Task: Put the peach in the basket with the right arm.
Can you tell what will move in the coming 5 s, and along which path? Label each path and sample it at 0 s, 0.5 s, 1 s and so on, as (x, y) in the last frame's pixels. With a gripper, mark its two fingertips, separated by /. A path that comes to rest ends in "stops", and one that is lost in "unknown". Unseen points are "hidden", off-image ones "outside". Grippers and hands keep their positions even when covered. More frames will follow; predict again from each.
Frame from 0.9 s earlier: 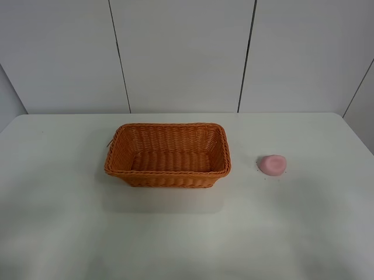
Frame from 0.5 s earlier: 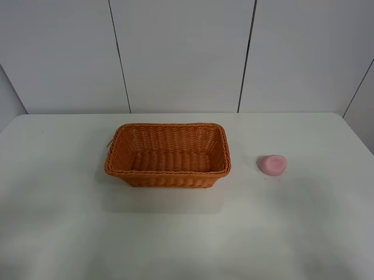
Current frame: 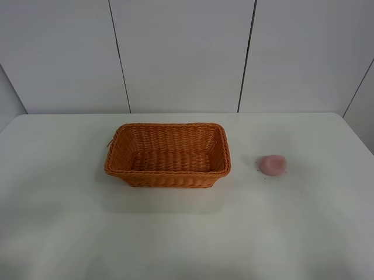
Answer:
pink peach: (273, 165) (273, 165) (273, 165) (273, 165) (273, 165) (276, 159) (287, 134) (287, 112) (237, 109) (183, 140) (181, 153)
black robot gripper: outside outside (276, 143)/(317, 143) (261, 152)/(297, 152) (259, 165)/(290, 165) (269, 164)/(287, 160) (282, 137)/(296, 133) (283, 114)/(294, 109) (232, 112)/(242, 107) (178, 143)/(188, 137) (167, 154)/(193, 143)

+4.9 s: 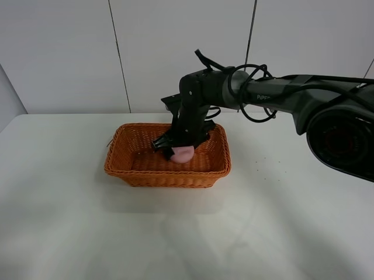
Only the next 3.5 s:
black robot gripper: (168, 160)/(192, 150) (162, 118)/(197, 107) (206, 104)/(240, 98) (251, 98)/(285, 97) (277, 100)/(316, 101) (318, 164)/(356, 164) outside outside

